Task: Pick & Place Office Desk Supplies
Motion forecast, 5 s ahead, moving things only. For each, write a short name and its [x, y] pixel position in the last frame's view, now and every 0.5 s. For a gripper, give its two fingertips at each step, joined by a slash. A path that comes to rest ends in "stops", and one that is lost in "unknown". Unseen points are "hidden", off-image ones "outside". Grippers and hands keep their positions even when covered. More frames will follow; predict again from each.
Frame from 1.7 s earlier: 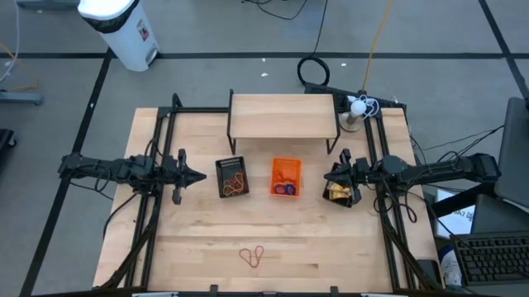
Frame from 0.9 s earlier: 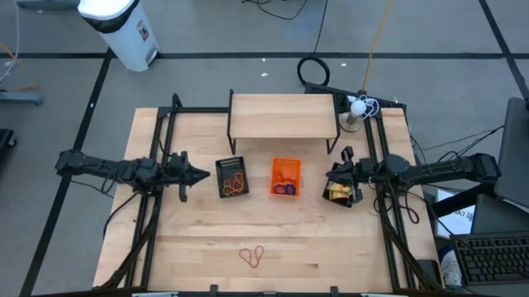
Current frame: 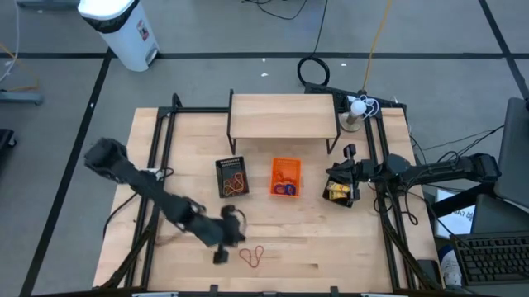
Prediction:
red rubber band: [251, 257] hidden hidden hidden hidden [226, 206] [215, 190] [206, 176] [206, 172] [216, 172] [232, 178]
robot's left gripper: [246, 239]/[246, 240] [249, 255]/[247, 265] [248, 257]/[247, 265] [245, 261]/[245, 262] [250, 252]/[250, 252] [224, 210]/[224, 210] [201, 183]/[201, 183] [199, 177]/[199, 177] [197, 167]/[197, 167] [222, 169]/[222, 169] [230, 171]/[230, 171]

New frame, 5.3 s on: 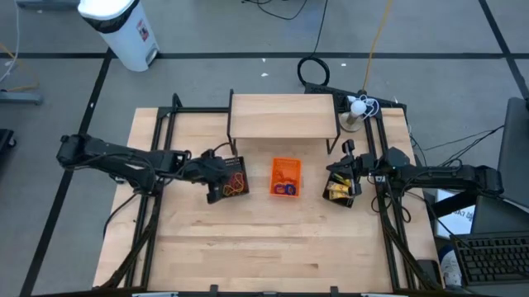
black basket of rubber bands: [232, 177] [232, 177] [232, 177] [232, 177] [232, 177] [232, 177] [232, 177] [232, 177] [232, 177] [231, 162] [230, 138]
robot's left gripper: [230, 177]/[230, 179] [225, 164]/[227, 174] [210, 155]/[210, 155] [209, 163]/[209, 163] [211, 167]/[211, 167] [212, 167]/[212, 167] [226, 181]/[227, 182] [237, 194]/[238, 202] [237, 194]/[238, 200] [228, 191]/[228, 191] [227, 173]/[227, 173]

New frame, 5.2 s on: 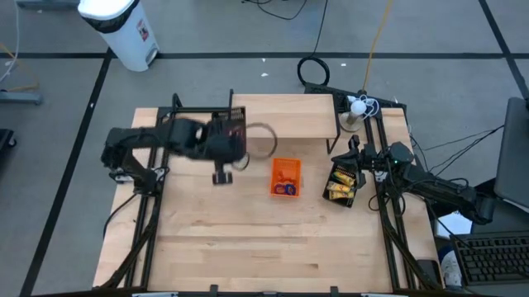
black basket of rubber bands: [229, 129] [243, 120] [249, 118] stops
robot's left gripper: [233, 153]/[233, 153] [249, 134]/[249, 134] [253, 135]/[253, 136] [249, 134]/[250, 139] [240, 124]/[241, 138] [212, 133]/[214, 142] [213, 156]/[213, 156] stops
robot's right gripper: [331, 159]/[331, 158] [331, 158]/[331, 158] [331, 158]/[331, 158] [331, 158]/[331, 158] [331, 158]/[331, 158] [331, 158]/[331, 158] [331, 163]/[331, 163] [331, 161]/[331, 161] [320, 160]/[320, 160] [291, 191]/[292, 183] [284, 195]/[286, 187]

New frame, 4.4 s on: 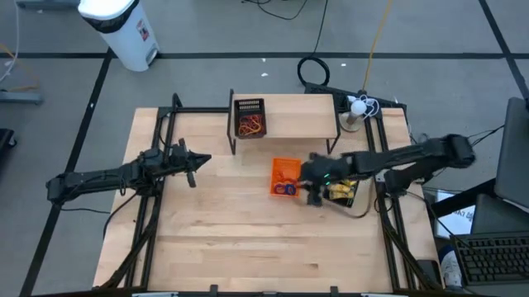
orange basket: [286, 177] [286, 177] [286, 176] [287, 160] [289, 141] [291, 121] [285, 115] stops
robot's right gripper: [296, 182]/[296, 178] [284, 195]/[286, 186] [286, 195]/[287, 192] [291, 201]/[291, 201] [299, 188]/[299, 188] [298, 143]/[298, 143] [290, 133]/[290, 133] [291, 135]/[291, 134] [290, 138]/[291, 127] [306, 118]/[306, 109] [341, 139]/[341, 139]

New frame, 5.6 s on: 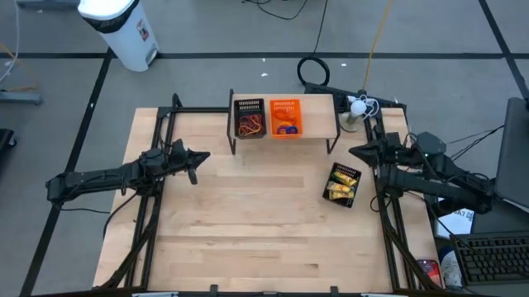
black basket of yellow tubes: [342, 185] [342, 185] [342, 185] [342, 185] [342, 185] [342, 185] [333, 197] [326, 189] [323, 158] [323, 130] [326, 113]
robot's right gripper: [351, 149]/[351, 149] [335, 166]/[335, 166] [329, 185]/[329, 185] [331, 208]/[332, 202] [335, 208]/[338, 198] [337, 207]/[339, 199] [335, 213]/[335, 213] [325, 216]/[325, 216] [329, 180]/[329, 180] [327, 142]/[327, 142] [326, 129]/[326, 129]

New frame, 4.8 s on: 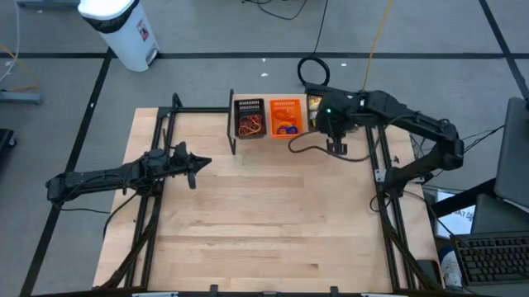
robot's left gripper: [212, 160]/[212, 160] [212, 160]/[212, 160] [212, 160]/[212, 160] [212, 160]/[212, 160] [212, 157]/[212, 157] [211, 157]/[211, 157] [201, 147]/[201, 147] [200, 150]/[200, 150] [207, 161]/[207, 162] [210, 166]/[210, 166] [211, 167]/[211, 167]
robot's right gripper: [325, 129]/[325, 129] [321, 134]/[321, 134] [320, 135]/[320, 134] [320, 142]/[320, 134] [317, 144]/[317, 133] [321, 142]/[321, 136] [332, 154]/[332, 154] [336, 154]/[336, 154] [334, 155]/[334, 155] [330, 161]/[330, 161] [332, 165]/[332, 165]

